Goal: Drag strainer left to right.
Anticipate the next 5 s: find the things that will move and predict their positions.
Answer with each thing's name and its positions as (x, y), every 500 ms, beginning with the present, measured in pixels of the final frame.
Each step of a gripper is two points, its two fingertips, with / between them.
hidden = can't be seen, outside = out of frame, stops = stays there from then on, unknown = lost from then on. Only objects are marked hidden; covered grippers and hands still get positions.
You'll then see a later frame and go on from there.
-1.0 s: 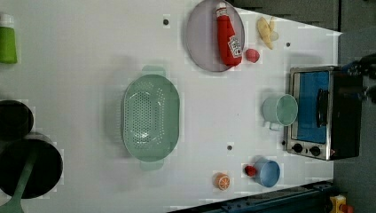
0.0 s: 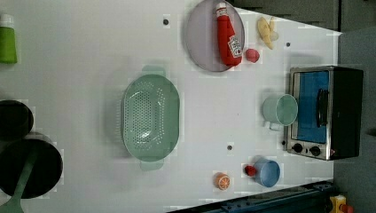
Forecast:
green strainer: (151, 118) (151, 118) (151, 118) (151, 118) (152, 117) (158, 116) (165, 114) (184, 116) (204, 119) (224, 115) (246, 115)
black robot gripper: outside (236, 118)/(253, 147) (175, 120)/(188, 148) (156, 113)/(164, 141) (150, 107)/(156, 135) (159, 103)/(163, 131) (169, 98)/(172, 126) (191, 101)/(192, 128) (207, 106)/(209, 132) (228, 100)/(229, 124) (248, 101)/(248, 124)

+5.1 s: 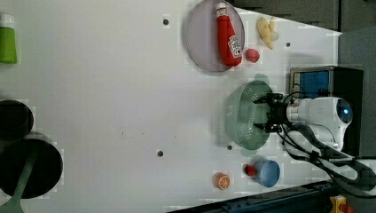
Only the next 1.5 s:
black robot gripper: (253, 102)/(253, 124) (259, 103)/(260, 125) (256, 110)/(264, 133) (307, 91)/(315, 120)

